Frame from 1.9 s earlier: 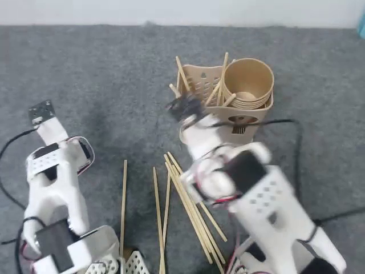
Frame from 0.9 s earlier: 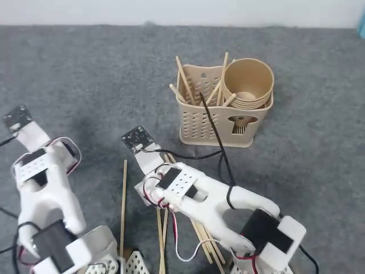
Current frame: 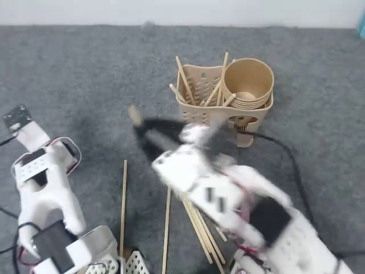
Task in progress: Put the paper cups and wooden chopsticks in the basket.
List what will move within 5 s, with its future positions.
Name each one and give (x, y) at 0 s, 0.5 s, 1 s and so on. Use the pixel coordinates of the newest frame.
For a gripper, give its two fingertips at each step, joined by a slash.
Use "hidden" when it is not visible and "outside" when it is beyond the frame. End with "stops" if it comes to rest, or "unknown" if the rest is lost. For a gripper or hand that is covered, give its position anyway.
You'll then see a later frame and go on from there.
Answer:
wooden chopstick: (160, 157) (218, 50) (223, 62) (206, 93) (200, 105) stops
wooden chopstick: (197, 196) (197, 196) (197, 196) (197, 196) (197, 196) (197, 196) (197, 196) (195, 195) (195, 195) (195, 195) (194, 184)
right gripper: (136, 127)/(143, 122) (228, 27)/(240, 25) (213, 32)/(221, 31) (212, 81)/(222, 78) (189, 162)/(200, 155) (186, 182)/(193, 176) (190, 196)/(198, 190) (187, 192)/(195, 186) (186, 191)/(194, 185) (186, 185)/(190, 181) (182, 170)/(187, 166)

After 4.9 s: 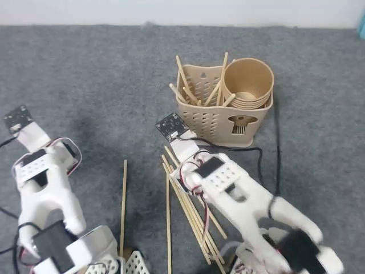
wooden chopstick: (196, 192) (189, 150) (204, 114) (220, 77) (215, 85) (212, 90) stops
wooden chopstick: (197, 215) (197, 215) (197, 215) (197, 215) (197, 215) (197, 215) (200, 213) (202, 212) (199, 207) (196, 165) (217, 115)
wooden chopstick: (201, 225) (201, 225) (201, 225) (201, 225) (201, 225) (201, 225) (200, 224) (201, 224) (200, 221) (197, 209) (197, 209)
right gripper: (184, 180)/(189, 176) (173, 131)/(181, 124) (194, 86)/(210, 80) (215, 42)/(240, 35) (187, 119)/(208, 108) (169, 177)/(186, 165) (182, 194)/(194, 186) (190, 199)/(199, 193) (188, 189)/(193, 186) (185, 140)/(192, 136) (210, 98)/(222, 95)

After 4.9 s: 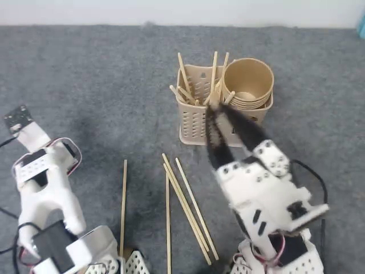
wooden chopstick: (216, 124) (221, 77) (220, 49) (196, 98) stops
wooden chopstick: (197, 209) (197, 209) (197, 209) (197, 209) (197, 209) (197, 209) (202, 186) (209, 157) (216, 127) (210, 112) (201, 101)
left gripper: (58, 162)/(64, 159) (58, 162)/(64, 159) (58, 162)/(64, 159) (58, 162)/(64, 159) (58, 162)/(64, 159) (58, 162)/(64, 159) (69, 161)/(76, 158) (83, 160)/(92, 157) (98, 159)/(108, 157) (115, 161)/(128, 159) (133, 164)/(151, 163)
right gripper: (209, 107)/(221, 104) (215, 60)/(225, 58) (220, 27)/(230, 25) (220, 51)/(232, 48) (204, 117)/(216, 112) (189, 183)/(200, 176) (194, 171)/(205, 165) (205, 140)/(216, 136) (215, 108)/(226, 106) (218, 77)/(233, 74) (218, 45)/(240, 41)

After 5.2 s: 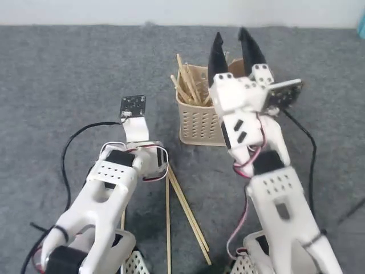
wooden chopstick: (186, 202) (186, 202) (186, 202) (181, 204) (159, 198) (157, 159) (170, 105) (182, 51) (195, 77) (208, 103) (213, 113)
wooden chopstick: (168, 224) (168, 224) (168, 224) (163, 226) (147, 230) stops
wooden chopstick: (187, 214) (187, 214) (187, 214) (176, 217) (144, 227) (148, 227) stops
left gripper: (140, 166)/(160, 164) (146, 163)/(164, 162) (152, 161)/(168, 160) (157, 160)/(169, 158) (148, 150)/(153, 149) (137, 115)/(143, 114) (147, 63)/(154, 63) (157, 11)/(165, 13) (135, 76)/(148, 76) (114, 140)/(130, 140) (110, 171)/(126, 170)
right gripper: (218, 33)/(242, 28) (230, 77)/(248, 74) (242, 121)/(253, 120) (249, 147)/(256, 148) stops

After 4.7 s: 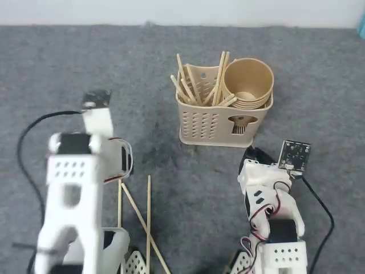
wooden chopstick: (147, 230) (147, 230) (141, 228) (135, 200) (143, 141) (154, 75) (165, 30) (178, 64) (191, 98) (193, 104) (193, 104)
wooden chopstick: (120, 210) (120, 210) (122, 211) (130, 198) (131, 195) stops
left gripper: (106, 166)/(123, 166) (113, 175)/(128, 173) (120, 180)/(128, 179) (115, 151)/(120, 149) (117, 99)/(123, 98) (121, 44)/(129, 44) (123, 11)/(134, 10) (117, 65)/(138, 63) (111, 119)/(143, 115) (114, 140)/(142, 138) (120, 153)/(140, 154)

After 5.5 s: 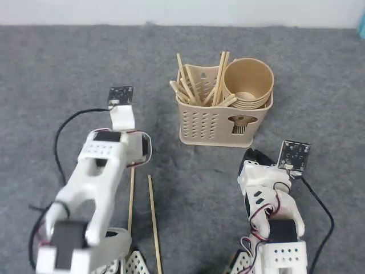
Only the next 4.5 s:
wooden chopstick: (131, 194) (131, 194) (122, 161) (111, 82) (153, 52) (184, 68) (197, 93) (200, 97) stops
left gripper: (128, 156)/(143, 156) (133, 156)/(137, 156) (114, 119)/(120, 118) (79, 54)/(89, 52) (126, 15)/(135, 15) (163, 15)/(184, 18) (154, 49)/(191, 54) (127, 113)/(165, 112) (124, 158)/(156, 155) (134, 178)/(161, 178)

